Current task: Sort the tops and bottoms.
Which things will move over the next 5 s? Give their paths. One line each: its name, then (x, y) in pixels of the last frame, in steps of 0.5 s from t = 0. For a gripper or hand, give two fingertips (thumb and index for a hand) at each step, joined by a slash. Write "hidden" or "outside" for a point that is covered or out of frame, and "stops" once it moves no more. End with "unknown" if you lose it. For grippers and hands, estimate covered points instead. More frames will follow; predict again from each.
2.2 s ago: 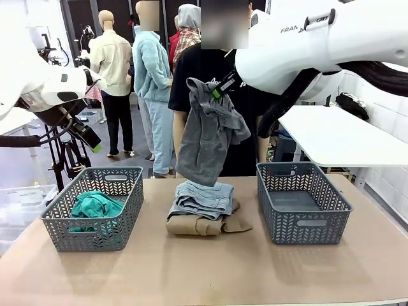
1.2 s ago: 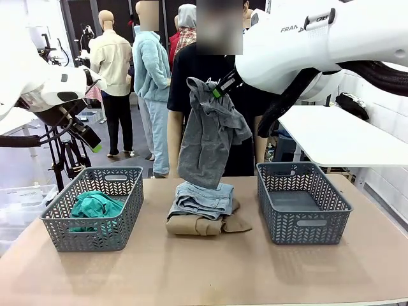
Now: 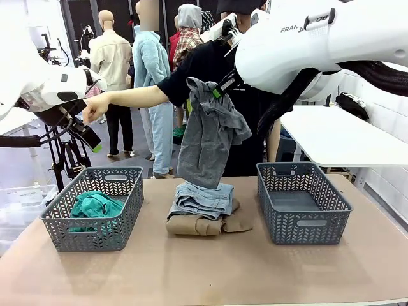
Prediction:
gray shirt: (210, 131) (210, 131) (210, 131) (204, 129) (189, 125) (158, 120) (129, 115) (122, 126) (101, 154) (101, 176) (102, 187)
hand on the left: (91, 117)/(85, 124) (97, 125)/(91, 136) (103, 133)/(98, 147) (107, 137)/(102, 153) (109, 136)/(104, 151) (108, 134)/(104, 149) (105, 132)/(100, 146) (121, 128)/(117, 138) (162, 143)/(157, 148) (190, 181)/(185, 188) (191, 183)/(186, 189)
robot's left gripper: (97, 149)/(78, 135) (97, 149)/(78, 135) (97, 149)/(78, 135) (78, 136)/(59, 122) (54, 124)/(34, 111) (58, 126)/(38, 113) stops
robot's right gripper: (217, 93)/(216, 94) (217, 93)/(216, 94) (217, 93)/(216, 94) (217, 93)/(215, 94) (213, 92)/(211, 93) (150, 70)/(148, 71) (141, 69)/(139, 70) (131, 78)/(129, 79) (110, 121)/(108, 122) (105, 158)/(104, 158) (109, 182)/(108, 182)

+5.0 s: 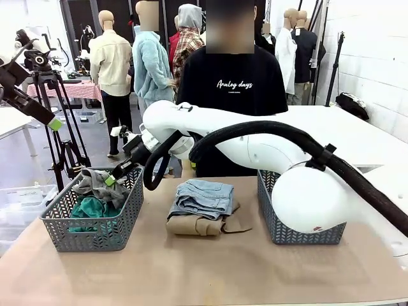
robot's right gripper: (109, 182)/(108, 182) (113, 173)/(106, 175) (117, 145)/(103, 148) (118, 139)/(103, 141) (117, 141)/(103, 143) (117, 141)/(103, 143) (117, 141)/(103, 143) (117, 141)/(103, 143) (117, 141)/(103, 143) (130, 127)/(115, 130) (182, 125)/(167, 127)

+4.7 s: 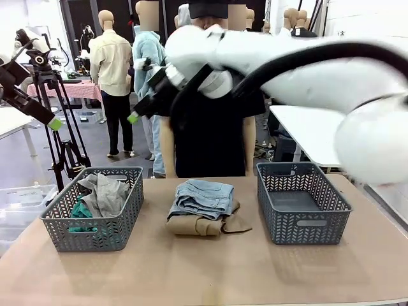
hand on the left: outside outside outside outside outside outside outside (184, 185)/(180, 192) (188, 184)/(184, 191) (193, 183)/(189, 190) (195, 182)/(191, 189)
robot's left gripper: (58, 126)/(38, 113) (58, 126)/(38, 113) (58, 126)/(38, 113) (58, 126)/(38, 113) (58, 126)/(38, 113) (58, 126)/(38, 113) (116, 131)/(100, 119) (166, 142)/(151, 132) (171, 152)/(156, 141) (177, 152)/(160, 144) (192, 173)/(173, 168)
robot's right gripper: (151, 117)/(135, 119) (203, 140)/(188, 144) (223, 142)/(207, 147) (231, 155)/(217, 166) (310, 140)/(299, 156) (334, 144)/(319, 156) stops

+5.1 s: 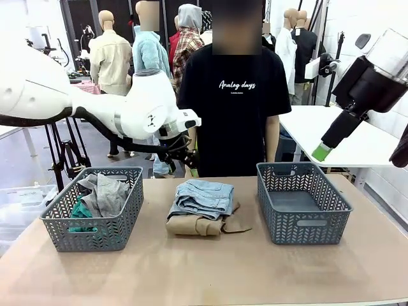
light blue denim shorts: (203, 199) (203, 199) (203, 199) (203, 199) (203, 200) (203, 200) (203, 200) (202, 196) (196, 177) (195, 180) (198, 143)
robot's left gripper: (193, 174)/(174, 169) (198, 175)/(179, 171) (196, 174)/(176, 174) (194, 185)/(173, 187) (198, 193)/(177, 195) (193, 198)/(179, 200) (188, 199)/(184, 199) (191, 192)/(187, 193) (196, 154)/(192, 154) (196, 158)/(192, 158) (200, 114)/(196, 114)

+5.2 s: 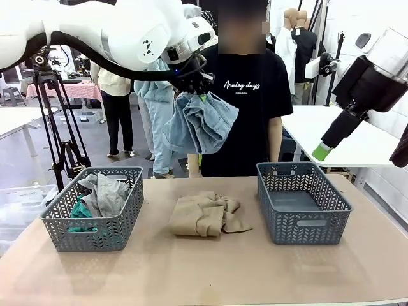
hand on the right: outside outside outside outside outside (275, 178)/(280, 185) (301, 156)/(305, 161) (317, 122)/(321, 129) (311, 119)/(315, 131) (302, 134)/(305, 151) (302, 133)/(304, 151)
robot's right gripper: (332, 144)/(317, 157) (332, 144)/(317, 157) (332, 144)/(317, 157) (332, 144)/(317, 157) (332, 144)/(317, 157) (332, 144)/(317, 157) (332, 144)/(317, 157) (332, 144)/(317, 157) (332, 144)/(317, 157) (332, 144)/(317, 157) (343, 142)/(329, 155)

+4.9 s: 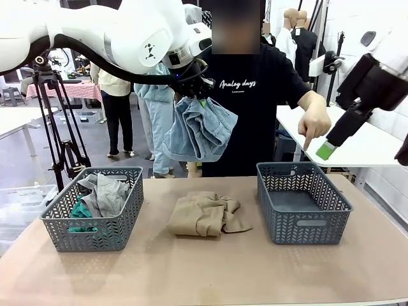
light blue denim shorts: (200, 131) (200, 131) (201, 130) (284, 121) (292, 139) (292, 140) (301, 176) (299, 190) (300, 195) stops
hand on the left: (199, 182)/(194, 189) (198, 182)/(193, 189) (197, 182)/(193, 189) (196, 182)/(192, 189) (196, 182)/(191, 189) (195, 181)/(191, 188) (198, 172)/(195, 178) (196, 163)/(193, 169) outside outside outside
hand on the right: (302, 133)/(305, 151) (301, 135)/(303, 152) (302, 133)/(305, 149) (315, 134)/(317, 150) (312, 128)/(315, 140) outside outside outside outside outside outside
robot's left gripper: (202, 104)/(198, 103) (202, 103)/(198, 103) (209, 102)/(204, 101) (274, 87)/(269, 87) (290, 104)/(286, 104) (290, 106)/(285, 105) (303, 148)/(299, 147) (296, 180)/(293, 179) (296, 187)/(293, 186) (295, 190)/(290, 188) (300, 180)/(286, 175)
robot's right gripper: (336, 143)/(321, 156) (391, 137)/(377, 147) (399, 138)/(384, 147) stops

